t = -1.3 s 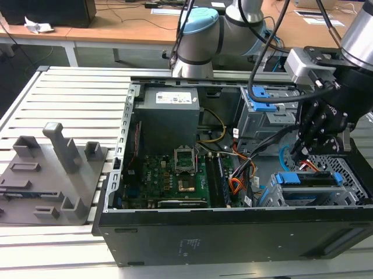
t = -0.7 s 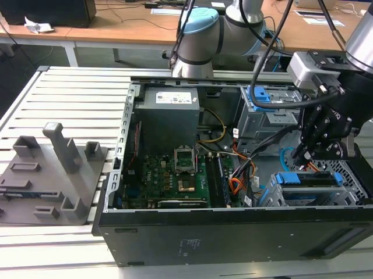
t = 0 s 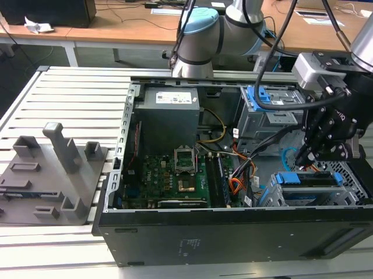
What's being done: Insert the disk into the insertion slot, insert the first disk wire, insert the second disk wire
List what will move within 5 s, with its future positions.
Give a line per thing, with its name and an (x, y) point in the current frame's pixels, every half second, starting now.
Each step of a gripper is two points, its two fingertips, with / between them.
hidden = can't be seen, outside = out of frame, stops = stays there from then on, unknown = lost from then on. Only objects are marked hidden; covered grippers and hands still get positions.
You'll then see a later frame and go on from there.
blue SATA cable: (288, 159) (290, 160) (292, 161) (293, 161) (293, 161) stops
gripper: (303, 159)/(304, 162) (307, 160)/(308, 163) (308, 162)/(310, 166) (310, 166)/(312, 169) (310, 167)/(312, 171) (310, 168)/(312, 172) (310, 170)/(312, 173) (310, 171)/(311, 174) (309, 170)/(312, 176) (314, 162)/(318, 169) (323, 151)/(327, 158)

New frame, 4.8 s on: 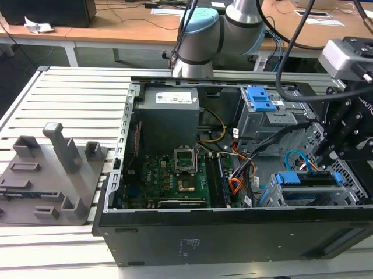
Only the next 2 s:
gripper: (320, 155)/(324, 161) (326, 146)/(330, 153) (328, 142)/(332, 149) (329, 145)/(330, 145) (327, 151)/(327, 151)

